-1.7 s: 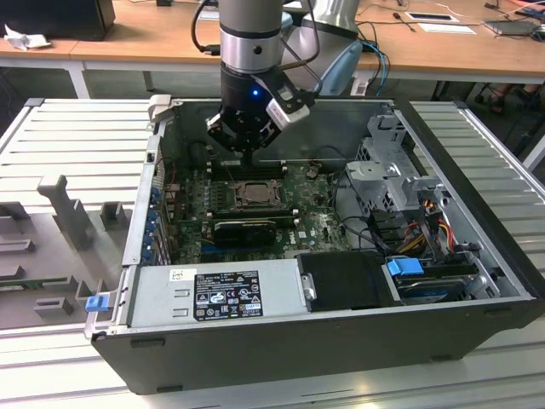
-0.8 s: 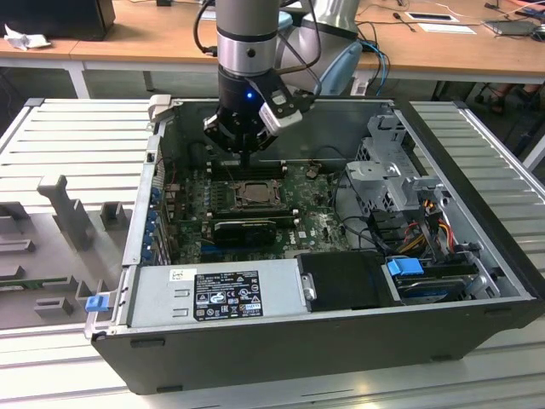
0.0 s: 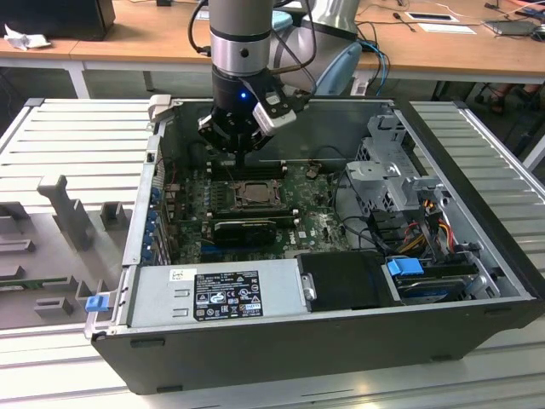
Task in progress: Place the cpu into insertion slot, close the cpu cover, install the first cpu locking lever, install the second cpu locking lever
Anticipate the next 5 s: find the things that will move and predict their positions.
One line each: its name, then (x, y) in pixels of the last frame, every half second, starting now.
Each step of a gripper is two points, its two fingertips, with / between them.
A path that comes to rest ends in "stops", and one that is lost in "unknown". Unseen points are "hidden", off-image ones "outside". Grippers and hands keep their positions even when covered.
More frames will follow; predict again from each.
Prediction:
gripper: (239, 170)/(239, 170) (235, 170)/(235, 170) (230, 170)/(230, 170) (224, 170)/(223, 170) (220, 170)/(219, 170) (215, 170)/(215, 171) (215, 170)/(214, 170) (215, 170)/(214, 170) stops

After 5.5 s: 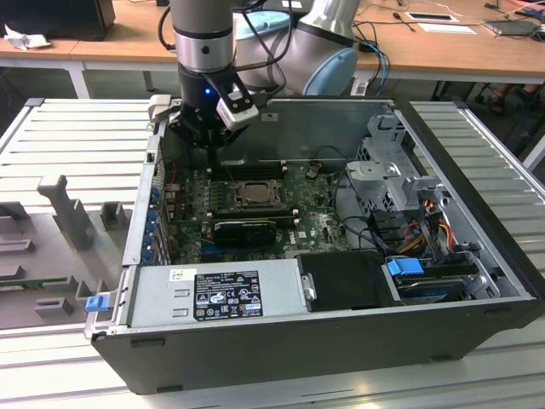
first metal CPU locking lever: (230, 174) (230, 174) (230, 174) (231, 173) (233, 173) (234, 172) (239, 173) (246, 173) (252, 174) stops
gripper: (213, 164)/(213, 164) (213, 162)/(213, 162) (218, 162)/(218, 162) (222, 162)/(222, 162) (225, 162)/(225, 162) (229, 163)/(228, 163) (234, 163)/(234, 163) (242, 164)/(242, 164) (247, 163)/(247, 163) (251, 166)/(251, 166) (252, 168)/(251, 168)

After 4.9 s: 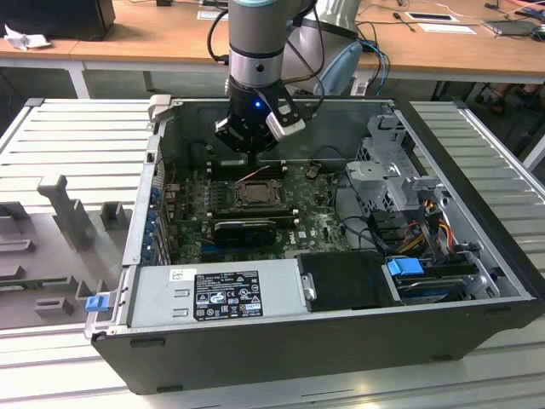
gripper: (252, 168)/(251, 168) (251, 169)/(251, 169) (253, 173)/(252, 173) (254, 173)/(253, 173) (258, 172)/(258, 172) (262, 173)/(261, 173) (263, 173)/(263, 173) (263, 175)/(263, 175) (264, 177)/(263, 177) stops

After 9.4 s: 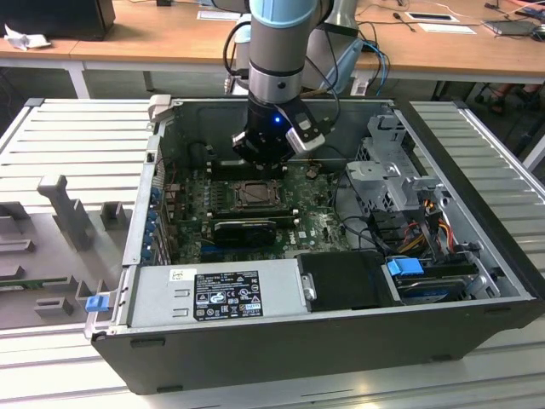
gripper: (266, 179)/(266, 179) (266, 180)/(266, 180) (266, 178)/(266, 178) (267, 175)/(267, 175) (267, 178)/(267, 178) (268, 181)/(268, 181) (268, 180)/(268, 180) (269, 188)/(269, 188) (268, 195)/(268, 195) (260, 200)/(259, 200) (250, 203)/(250, 203)

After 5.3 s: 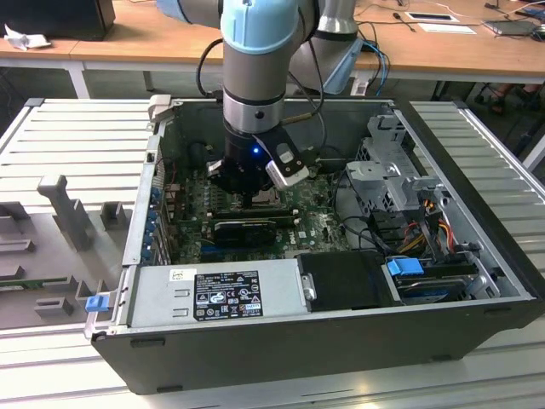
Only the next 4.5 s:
gripper: (246, 206)/(245, 207) (240, 207)/(240, 207) (238, 206)/(237, 206) (237, 205)/(237, 206) stops

